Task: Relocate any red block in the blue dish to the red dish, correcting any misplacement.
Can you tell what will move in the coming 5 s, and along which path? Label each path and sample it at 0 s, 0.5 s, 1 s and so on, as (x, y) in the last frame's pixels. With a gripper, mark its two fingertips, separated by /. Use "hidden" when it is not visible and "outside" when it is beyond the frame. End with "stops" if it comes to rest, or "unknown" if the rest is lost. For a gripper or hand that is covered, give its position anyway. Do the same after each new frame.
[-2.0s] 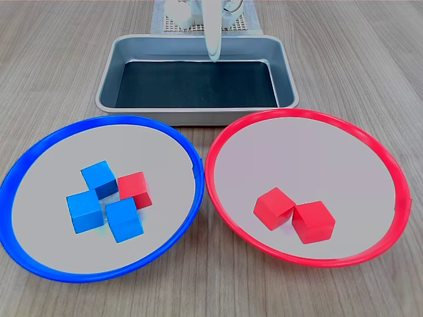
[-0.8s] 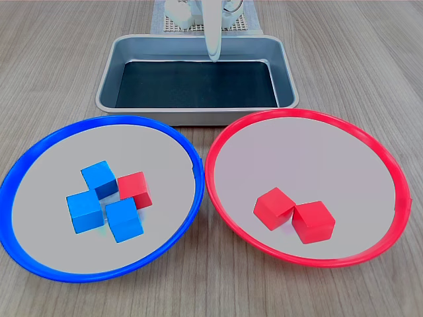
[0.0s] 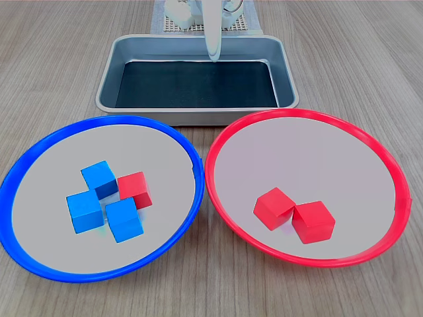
red cube: (135, 190) (135, 190) (135, 190) (135, 190) (135, 190) (135, 190) (135, 190) (135, 189) (134, 187) (138, 173) (191, 132)
white robot gripper: (215, 61)/(213, 55) (215, 47)/(214, 40) outside (118, 89)/(132, 100) (114, 149)/(128, 162) (126, 165)/(143, 189) (134, 173)/(157, 202) (131, 174)/(150, 202) (127, 175)/(142, 201) (129, 162)/(144, 188) (175, 125)/(203, 145)

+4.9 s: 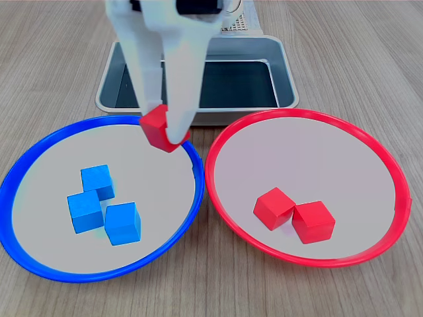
red cube: (165, 128) (295, 146) (293, 172) (293, 180) (300, 182) stops
white robot gripper: (150, 121)/(174, 142) (276, 143)/(317, 157) (272, 162)/(314, 184) (269, 162)/(314, 185) (264, 162)/(315, 183) (224, 86)/(234, 79) (205, 57)/(207, 50) (195, 45)/(193, 38) (200, 57)/(198, 51) (203, 62)/(201, 56) (204, 62)/(202, 55)

